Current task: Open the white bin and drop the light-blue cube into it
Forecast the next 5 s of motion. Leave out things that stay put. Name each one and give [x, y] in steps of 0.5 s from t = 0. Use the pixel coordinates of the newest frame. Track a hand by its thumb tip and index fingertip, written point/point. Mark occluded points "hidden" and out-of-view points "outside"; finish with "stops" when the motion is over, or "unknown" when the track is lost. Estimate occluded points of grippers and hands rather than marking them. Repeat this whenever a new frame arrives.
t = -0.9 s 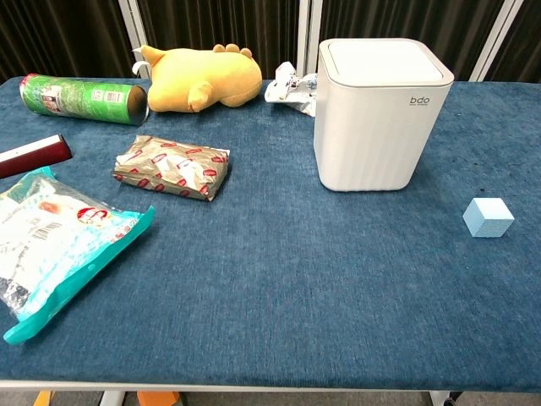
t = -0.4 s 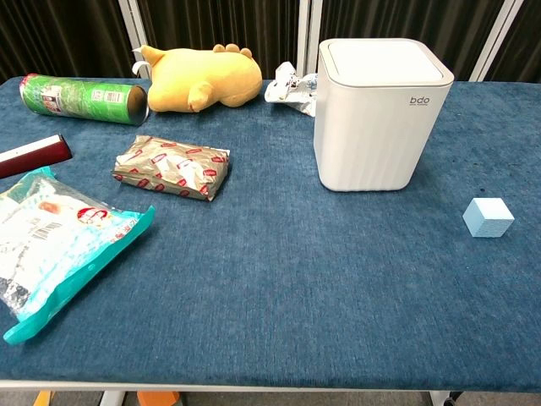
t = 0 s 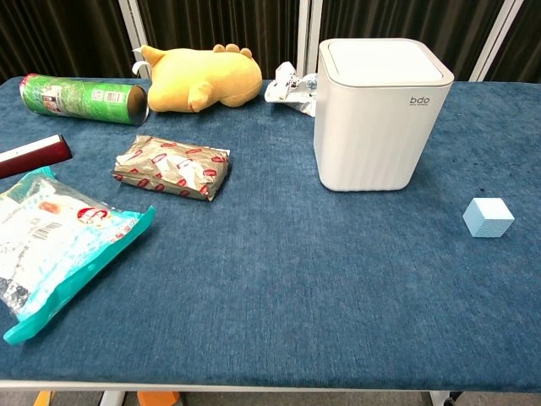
white bin lid: [383, 61] [383, 61] [383, 62] [389, 39] [378, 26] stops
light-blue cube: [488, 217] [488, 217] [488, 217] [488, 217] [488, 217] [488, 217] [488, 217] [488, 217] [496, 200] [510, 115] [478, 3]
five-fingered robot hand: outside [438, 107]/[400, 42] [421, 118]/[386, 62] [433, 85]/[401, 19] outside [533, 231]/[492, 168] [508, 239]/[477, 192] [492, 232]/[479, 199] [497, 214]/[485, 183] [500, 204]/[489, 174] [432, 8]/[427, 0]

